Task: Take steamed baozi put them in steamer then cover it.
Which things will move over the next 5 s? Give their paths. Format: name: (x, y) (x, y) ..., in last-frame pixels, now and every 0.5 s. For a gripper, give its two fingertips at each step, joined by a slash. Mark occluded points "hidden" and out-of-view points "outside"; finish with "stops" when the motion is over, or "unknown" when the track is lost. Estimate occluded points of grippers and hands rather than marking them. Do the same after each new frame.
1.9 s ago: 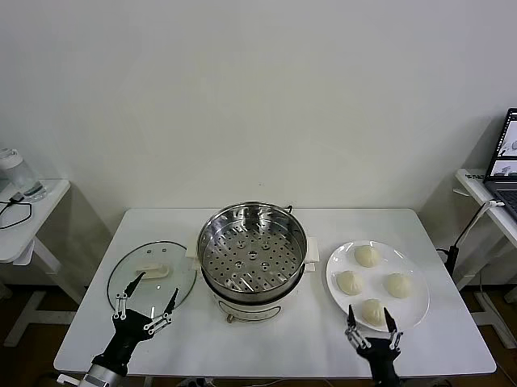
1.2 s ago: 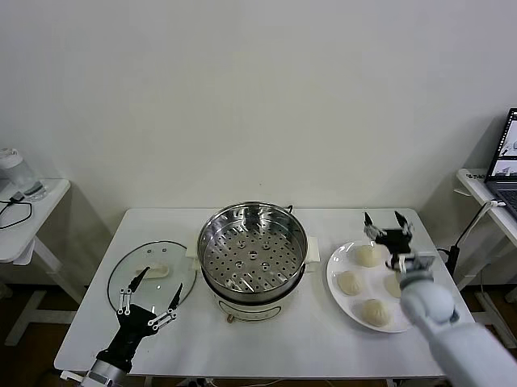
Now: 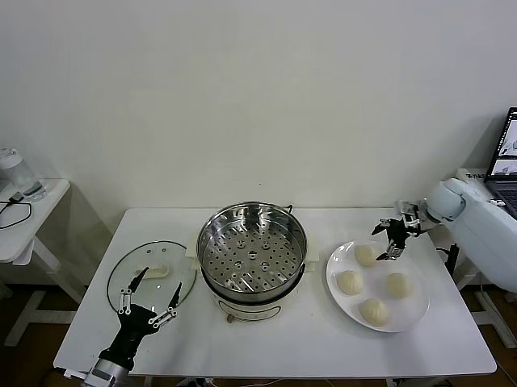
white baozi: (367, 256) (367, 256) (367, 255) (361, 243) (336, 208) (289, 208) (262, 221) (253, 231) stops
robot's right gripper: (377, 237)/(382, 263) (372, 241)/(378, 266) (367, 247)/(373, 267) (362, 235)/(370, 253) (318, 184)/(334, 201) (269, 200)/(292, 209) (252, 227)/(275, 231) (244, 232)/(268, 235) (245, 217)/(275, 224) (315, 198)/(335, 222) (357, 244)/(369, 271)

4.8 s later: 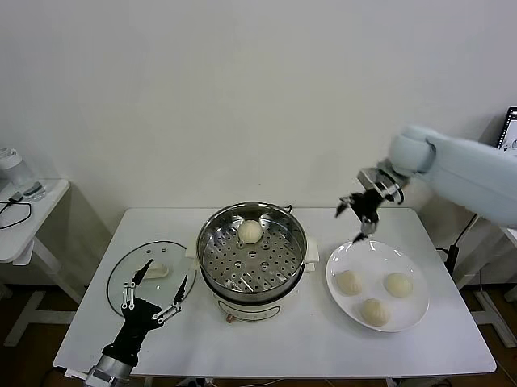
white baozi: (350, 282) (350, 282) (350, 282) (350, 281) (347, 264) (322, 224) (274, 228) (248, 243) (234, 252) (228, 257) (228, 257)
robot's right gripper: (348, 226)/(362, 253) (358, 259)/(369, 285) (353, 268)/(362, 294) (351, 273)/(358, 294) (350, 251)/(359, 269) (316, 207)/(327, 225) (270, 222)/(280, 240) (245, 234)/(254, 252) (230, 242)/(240, 260) (224, 242)/(238, 267) (259, 224)/(275, 250)

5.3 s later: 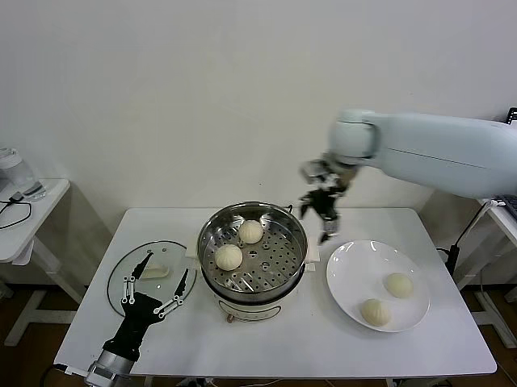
white baozi: (375, 312) (375, 312) (375, 312) (375, 312) (365, 284) (312, 236) (269, 246) (259, 262) (257, 275) stops
robot's right gripper: (319, 223)/(337, 249) (368, 272)/(387, 300) (372, 294)/(390, 322) (374, 302)/(387, 325) (364, 276)/(378, 297) (304, 218)/(326, 235) (256, 245)/(282, 248) (249, 273)/(275, 268) (247, 281)/(274, 273) (245, 274)/(278, 265) (285, 216)/(314, 232)

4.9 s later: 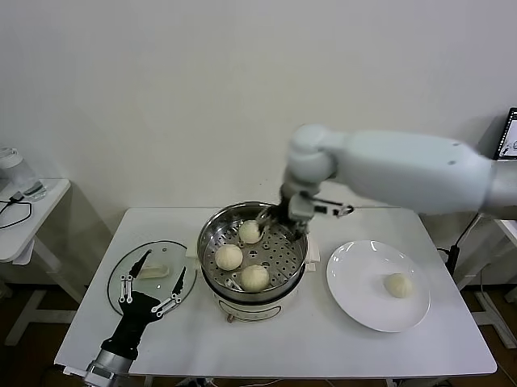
white baozi: (398, 285) (398, 285) (398, 285) (398, 285) (398, 283) (389, 269) (348, 229) (298, 228) (286, 241) (281, 248) (279, 251)
robot's right gripper: (270, 230)/(302, 239) (363, 209)/(379, 236) (405, 254)/(416, 282) (402, 269)/(411, 296) (400, 274)/(407, 297) (393, 263)/(400, 283) (344, 212)/(354, 232) (296, 218)/(309, 238) (285, 231)/(297, 249) (281, 236)/(293, 255) (278, 233)/(294, 257)

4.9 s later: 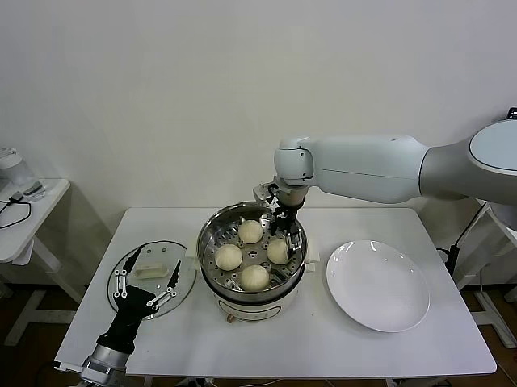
glass lid with white handle: (152, 280) (152, 280) (152, 280) (152, 280) (152, 280) (152, 280) (152, 280) (152, 280) (151, 280) (151, 280) (134, 262)
robot's left gripper: (140, 248)/(179, 263) (138, 246)/(177, 261) (131, 239)/(169, 253) (124, 239)/(158, 254) (126, 254)/(148, 272) (133, 263)/(147, 280) (140, 259)/(151, 275) (144, 252)/(153, 268) (145, 249)/(154, 265) (149, 254)/(153, 261) (140, 254)/(142, 256)
robot's right gripper: (279, 234)/(295, 258) (259, 214)/(273, 242) (291, 127)/(274, 159) (375, 142)/(342, 155) (406, 212)/(372, 212) (407, 239)/(373, 236) (400, 246)/(367, 242) stops

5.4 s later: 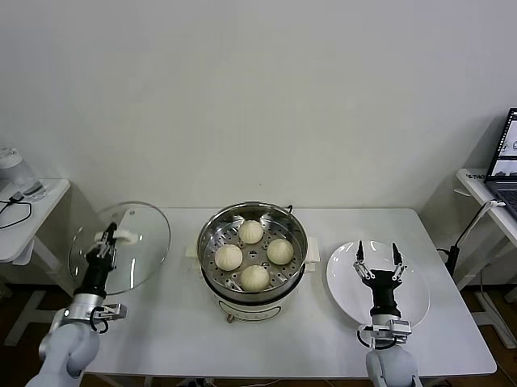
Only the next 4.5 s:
glass lid with white handle: (120, 248) (161, 221) (218, 228) (245, 241) (252, 244) stops
robot's left gripper: (115, 227)/(117, 229) (144, 186)/(147, 188) (213, 196)/(215, 199) (243, 207)/(244, 210) (251, 211)/(252, 215) (254, 213)/(254, 216) (254, 215)/(254, 219) (254, 217)/(254, 220) (254, 217)/(254, 220) (250, 211)/(251, 226)

